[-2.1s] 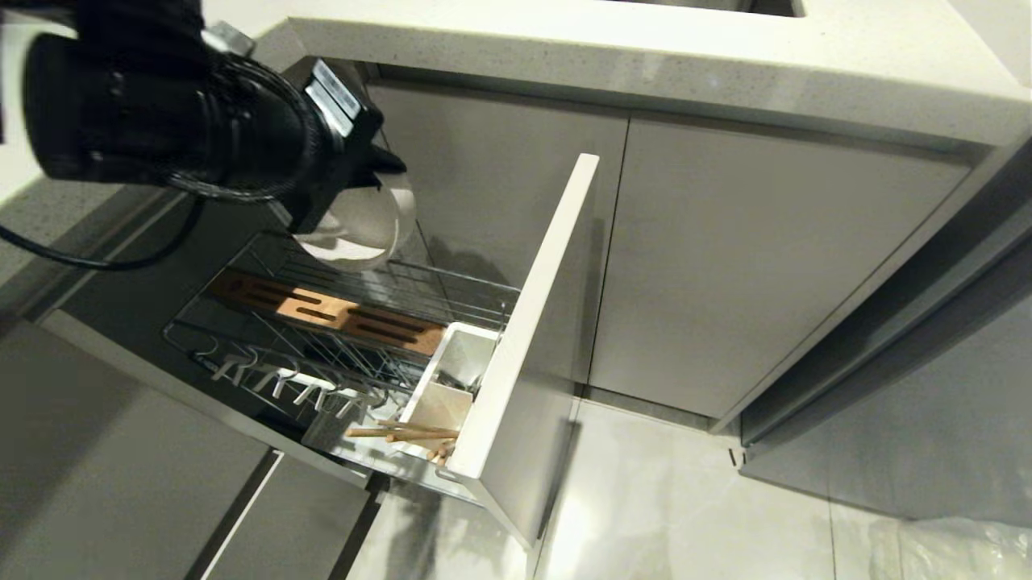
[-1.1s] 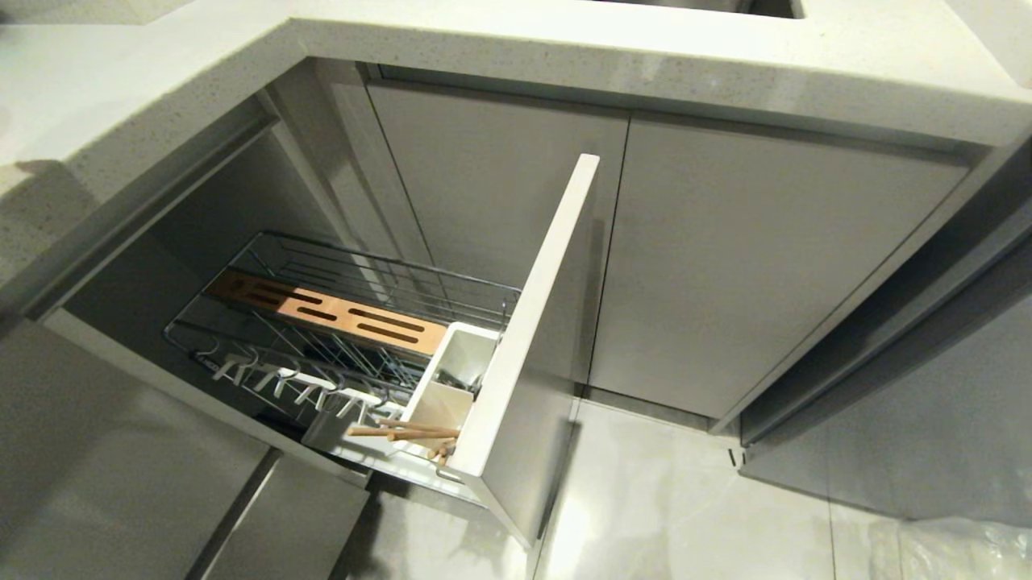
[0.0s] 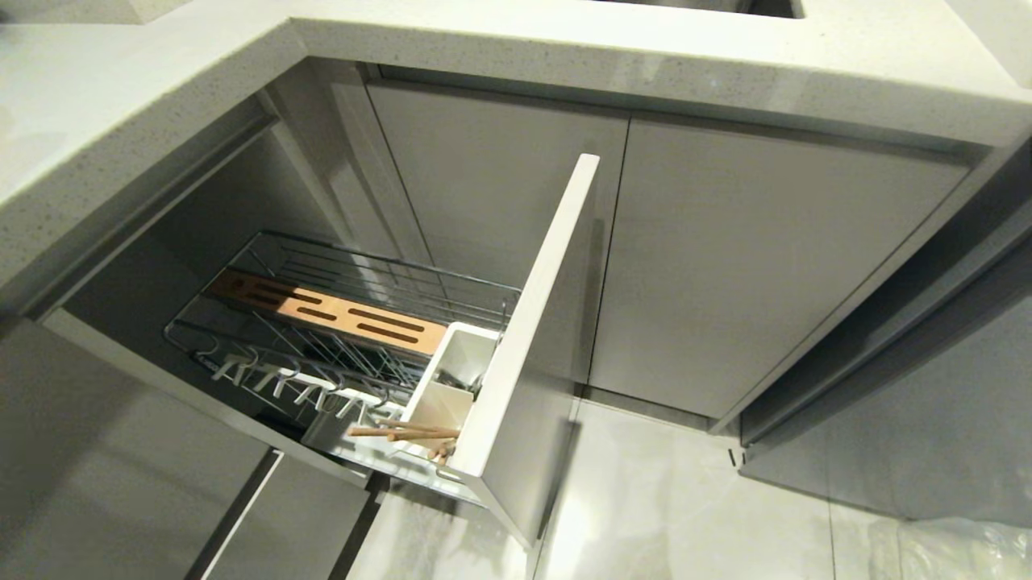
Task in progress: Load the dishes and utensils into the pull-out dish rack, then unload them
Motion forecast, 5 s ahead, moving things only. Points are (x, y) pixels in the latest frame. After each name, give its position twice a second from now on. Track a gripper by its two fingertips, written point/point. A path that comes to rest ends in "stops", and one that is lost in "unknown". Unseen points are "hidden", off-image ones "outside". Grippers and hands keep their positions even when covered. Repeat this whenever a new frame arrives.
robot's left gripper: outside outside outside outside outside outside (55, 26)/(55, 23) (343, 253)/(345, 252) (435, 298)/(436, 298) (471, 299)/(472, 299) (493, 310)/(496, 309)

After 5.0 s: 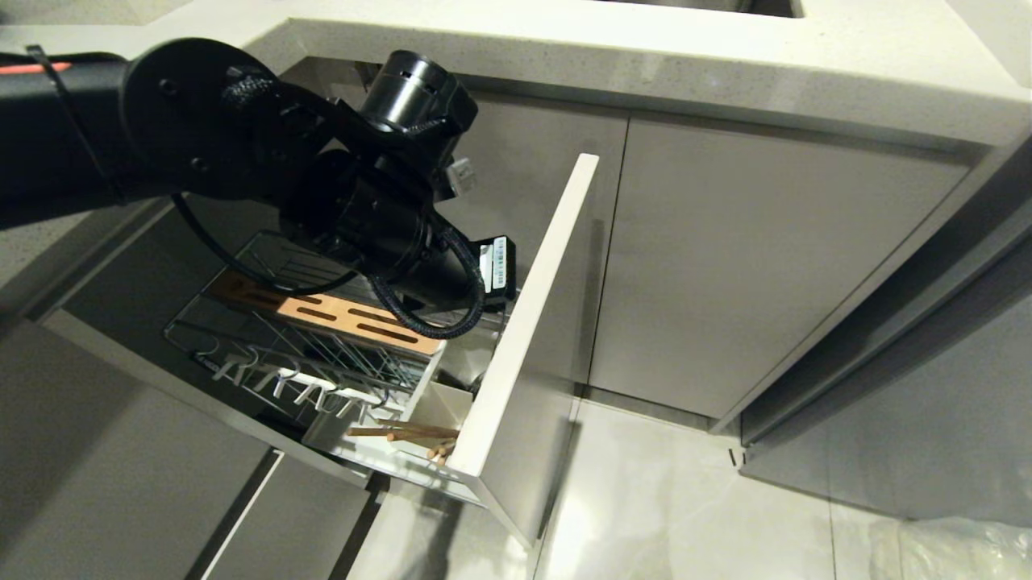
pull-out dish rack: (403, 354) (403, 354) (403, 354) (403, 354) (403, 354) (404, 355) (424, 360) stops
metal fork: (480, 364) (480, 364) (480, 364) (480, 364) (480, 364) (482, 364) (499, 359) (496, 344) (474, 309) (447, 265) (350, 172)
pair of wooden chopsticks: (406, 432) (406, 432) (406, 432) (406, 432) (406, 432) (408, 432) (431, 436) stops
robot's left gripper: (493, 310)/(496, 309) (468, 312)/(520, 306) (462, 320)/(531, 312) (465, 323)/(540, 314) (463, 325)/(538, 316) (498, 320)/(500, 319) (498, 318)/(500, 318) (484, 294)/(487, 294) (461, 261)/(463, 260) (433, 221)/(436, 220) (301, 96)/(305, 94)

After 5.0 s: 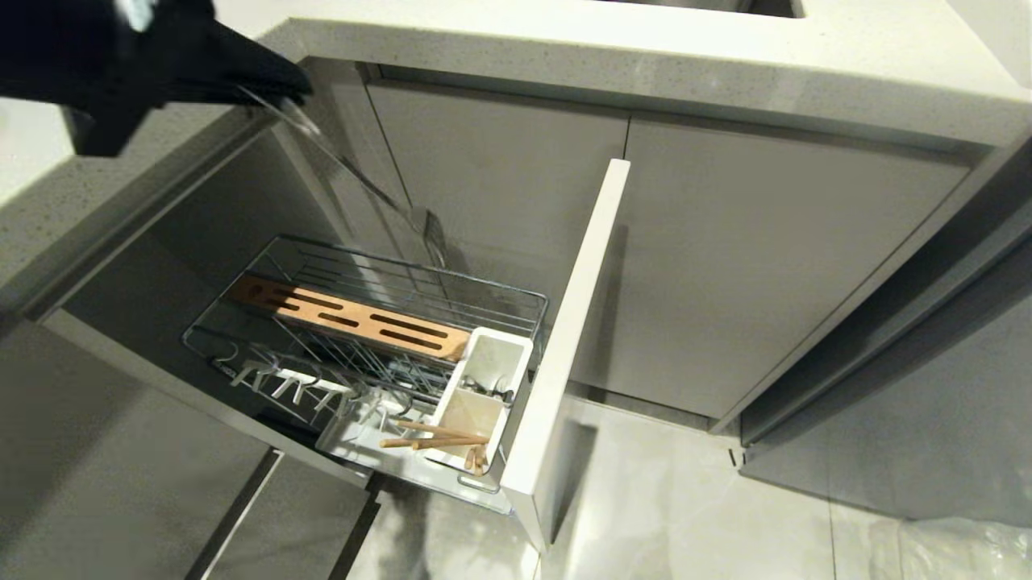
metal fork: (350, 172) (242, 10) hidden hidden hidden hidden hidden hidden hidden (8, 54) (24, 48)
robot's left gripper: (301, 96)/(305, 94) outside outside outside outside outside outside outside outside outside outside

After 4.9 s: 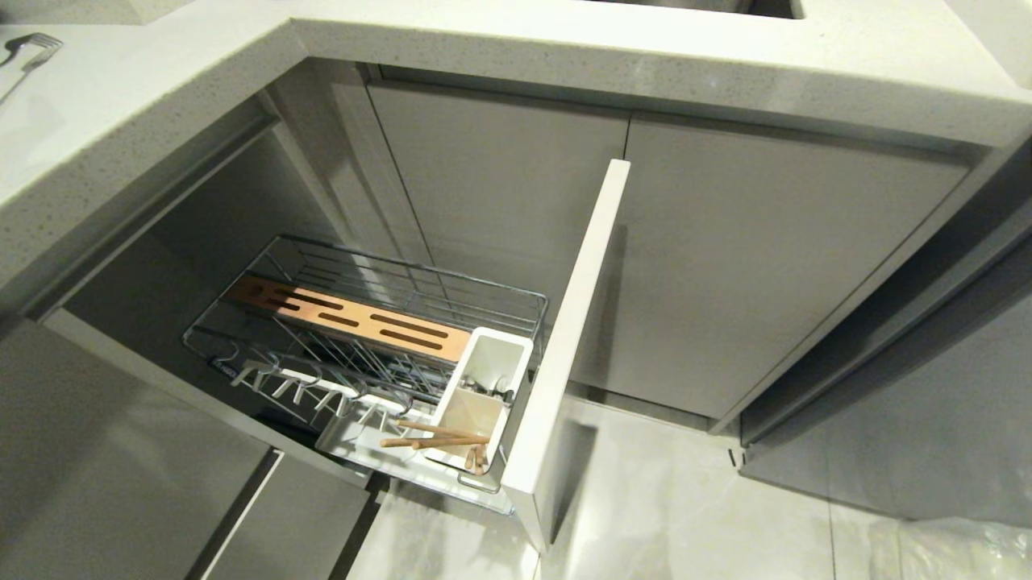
robot's left gripper: outside outside outside (319, 227)/(320, 227) (381, 352)/(383, 351) (379, 384)/(426, 373) (340, 437)/(421, 417) (339, 464)/(431, 439) (343, 480)/(440, 455) (359, 484)/(454, 455) (357, 481)/(452, 453)

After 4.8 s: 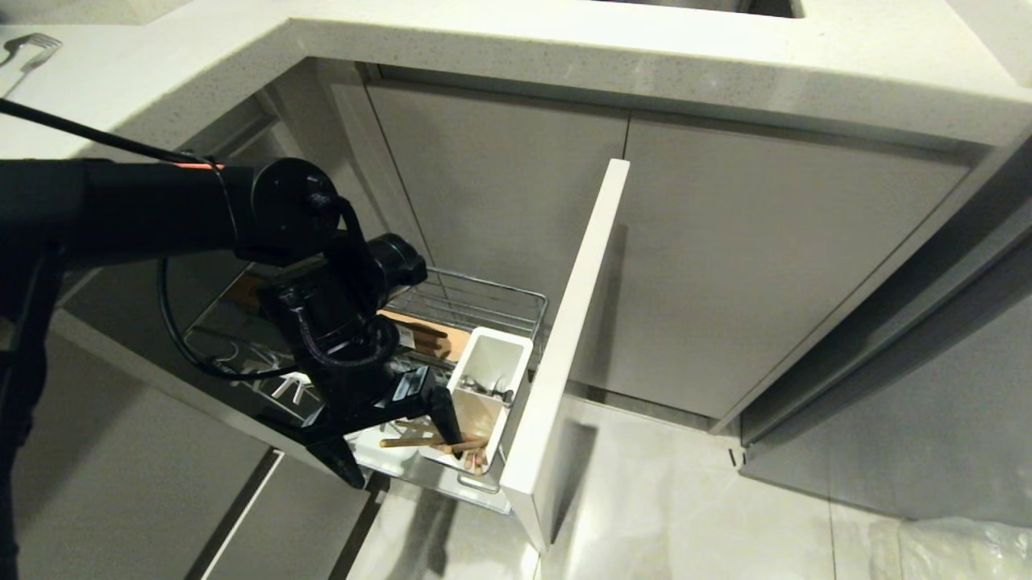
pair of wooden chopsticks: (437, 437) (437, 437) (437, 437) (432, 437) (428, 434) (421, 428) (384, 425) (318, 426) (240, 423) hidden hidden
robot's left gripper: (357, 485)/(453, 456) (363, 477)/(454, 446) (363, 478)/(456, 447) (386, 471)/(433, 456) (412, 463)/(418, 461) (414, 450)/(420, 448) (377, 451)/(384, 448) (324, 460)/(332, 457) (253, 462)/(261, 458) (65, 440)/(69, 434) outside

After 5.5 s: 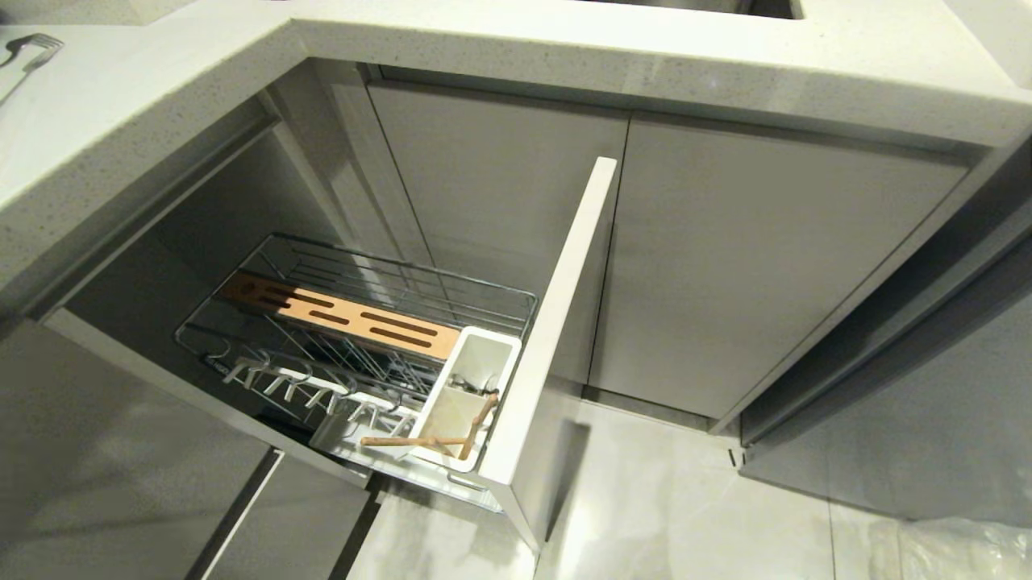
robot's left gripper: outside outside outside outside outside outside outside outside outside outside (418, 76)/(420, 73)

